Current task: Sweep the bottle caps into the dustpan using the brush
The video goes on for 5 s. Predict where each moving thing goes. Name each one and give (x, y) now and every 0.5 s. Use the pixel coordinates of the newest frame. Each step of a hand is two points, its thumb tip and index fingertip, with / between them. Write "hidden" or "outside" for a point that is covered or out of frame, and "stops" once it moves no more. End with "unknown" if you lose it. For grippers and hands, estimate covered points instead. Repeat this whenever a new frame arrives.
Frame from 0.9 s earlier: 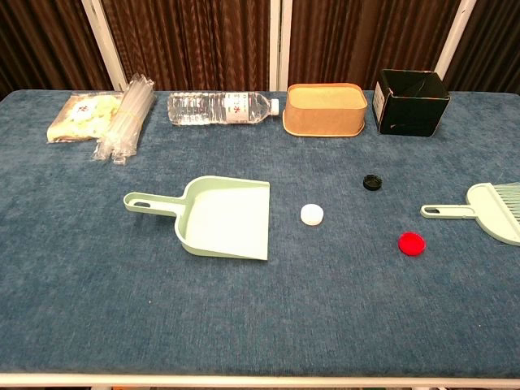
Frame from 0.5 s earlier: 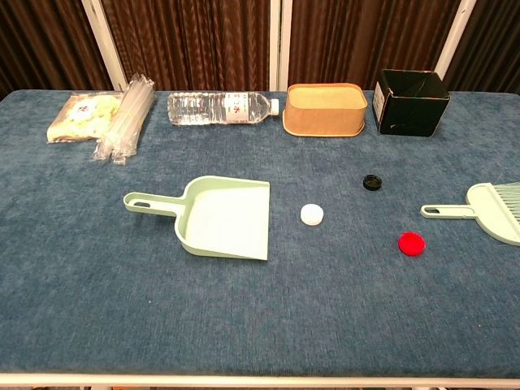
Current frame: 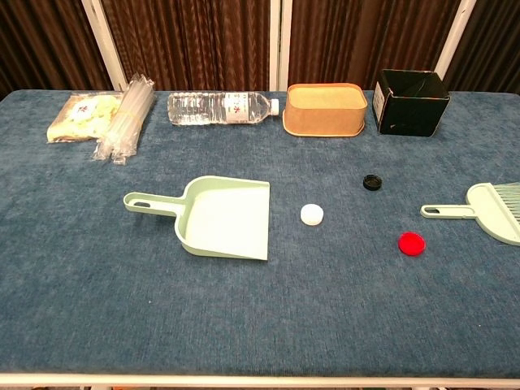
light green hand brush: (497, 213) (497, 213) (497, 213) (497, 214) (504, 205) (507, 134) (513, 115) (514, 123) (514, 129) (509, 137) (458, 152)
left robot hand: outside outside outside outside outside outside (97, 212)/(123, 173) (139, 222)/(159, 193) (153, 218)/(171, 195) (159, 217)/(173, 196) (157, 210)/(171, 191)
right robot hand: outside (477, 215)/(444, 176) (459, 221)/(435, 194) (453, 222)/(433, 202) (461, 209)/(444, 186) (477, 130)/(463, 104) (489, 111)/(479, 85) (490, 120)/(479, 93) (490, 126)/(478, 100) (486, 133)/(474, 107) (430, 137)/(417, 113)

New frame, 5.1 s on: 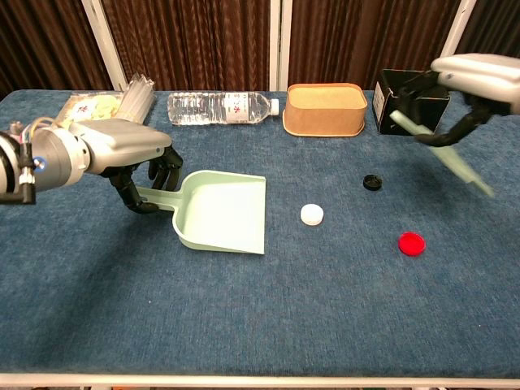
light green dustpan: (211, 210) (218, 211) (226, 212) (234, 215) (245, 220) (260, 222) (261, 224) (264, 222) (265, 213) stops
light green hand brush: (445, 155) (369, 175) (317, 179) (329, 179) (410, 216) (332, 209) (284, 195) (306, 175) (409, 156) (436, 196) (425, 206)
white bottle cap: (312, 214) (312, 214) (304, 219) (289, 229) (298, 233) (311, 238) (276, 242) (257, 241) (265, 233) stops
black bottle cap: (372, 182) (372, 182) hidden (279, 214) (294, 216) (314, 220) (287, 228) (272, 226) (276, 213) stops
red bottle cap: (411, 244) (411, 244) (411, 244) (411, 244) (399, 244) (342, 248) (298, 254) (283, 244) (299, 216) stops
left robot hand: (156, 209)/(171, 190) (164, 206)/(179, 189) (171, 206)/(187, 189) (178, 209)/(194, 192) (190, 212)/(205, 194) (205, 213)/(221, 195) (207, 214)/(223, 196) (209, 211)/(229, 190) (208, 197)/(238, 168) (151, 144)/(178, 101) (3, 124)/(28, 63)
right robot hand: (417, 138)/(403, 114) (343, 157)/(330, 133) (293, 159)/(281, 131) (309, 155)/(297, 121) (390, 191)/(376, 162) (310, 186)/(301, 156) (264, 171)/(257, 139) (289, 154)/(282, 120) (387, 134)/(377, 106) (418, 182)/(388, 158) (505, 136)/(470, 70)

